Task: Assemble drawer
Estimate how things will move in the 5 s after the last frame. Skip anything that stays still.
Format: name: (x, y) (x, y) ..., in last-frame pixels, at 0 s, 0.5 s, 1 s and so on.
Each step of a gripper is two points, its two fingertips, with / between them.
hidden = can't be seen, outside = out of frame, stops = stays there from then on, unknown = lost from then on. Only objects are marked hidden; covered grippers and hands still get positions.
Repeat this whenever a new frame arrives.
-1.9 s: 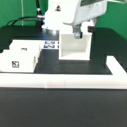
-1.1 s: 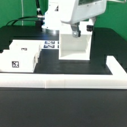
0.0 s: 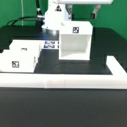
white drawer housing: (75, 40) (75, 40) (75, 40) (75, 40) (75, 41) (74, 41) (74, 43) (74, 50) (75, 52) (75, 52) (76, 51)
gripper: (73, 19)/(91, 19) (76, 20)/(94, 20) (76, 24)/(95, 24) (79, 28)/(97, 28) (86, 29)/(91, 29) (88, 29)/(89, 29) (87, 31)/(88, 31) (89, 37)/(90, 37) (90, 39)/(92, 39) (94, 38)/(95, 38) (93, 38)/(95, 38)

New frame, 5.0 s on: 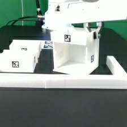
white drawer housing: (76, 51) (80, 50) (84, 51) (84, 51) (85, 51) (92, 50) (96, 51) (100, 53) (103, 56) stops
gripper: (93, 38)/(95, 38) (95, 38)/(96, 38) (97, 40)/(98, 40) (97, 40)/(98, 40) (97, 40)/(99, 40) (102, 39)/(103, 39) (105, 41)/(105, 41) (108, 44)/(109, 44) (111, 48)/(112, 48) (111, 48)/(112, 48) (109, 46)/(116, 46)

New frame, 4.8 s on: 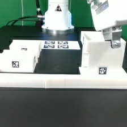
gripper: (109, 46)/(115, 47) (108, 46)/(117, 46) (96, 35)/(111, 33) (87, 33)/(109, 30) (79, 33)/(105, 29) (54, 32)/(77, 30) (44, 35)/(67, 33) (31, 41)/(52, 39) (24, 51)/(44, 51) (25, 61)/(45, 62) (29, 62)/(45, 63)

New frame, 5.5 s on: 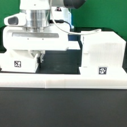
white drawer with knob: (20, 61) (21, 60) (24, 56) (30, 55) (35, 57) (42, 59) (47, 60) (51, 62) (56, 63) (59, 65) (61, 65)
gripper: (36, 62)/(38, 62) (36, 62)/(37, 62) (43, 56)/(44, 56) (42, 54)/(43, 54) (48, 55)/(49, 55) (47, 55)/(48, 55) (50, 57)/(51, 57) (49, 58)/(49, 58) (49, 58)/(49, 58) (56, 61)/(57, 60) (59, 62)/(59, 62)

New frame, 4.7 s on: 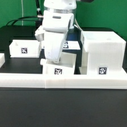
white drawer with knob: (59, 65) (63, 65) (65, 66) (65, 66) (62, 66) (51, 66) (50, 65) (57, 66) (65, 68) (65, 68) (67, 68)
gripper: (56, 61)/(57, 61) (61, 63)/(61, 63) (61, 63)/(62, 63) (60, 63)/(60, 63) (59, 63)/(59, 63) (49, 63)/(50, 63) (46, 63)/(46, 62) (55, 63)/(55, 63) (60, 65)/(60, 65) (61, 65)/(61, 65) (62, 64)/(62, 64)

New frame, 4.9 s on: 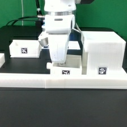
white drawer with knob: (66, 68) (69, 68) (71, 68) (71, 68) (72, 68) (77, 68) stops
gripper: (61, 65)/(61, 64) (63, 64)/(63, 64) (66, 65)/(66, 64) (66, 65)/(66, 64) (65, 65)/(65, 64) (70, 65)/(70, 64) (69, 65)/(69, 65) (70, 65)/(69, 58) (62, 52)/(61, 44) (49, 52)/(49, 42) (43, 61)/(44, 51)

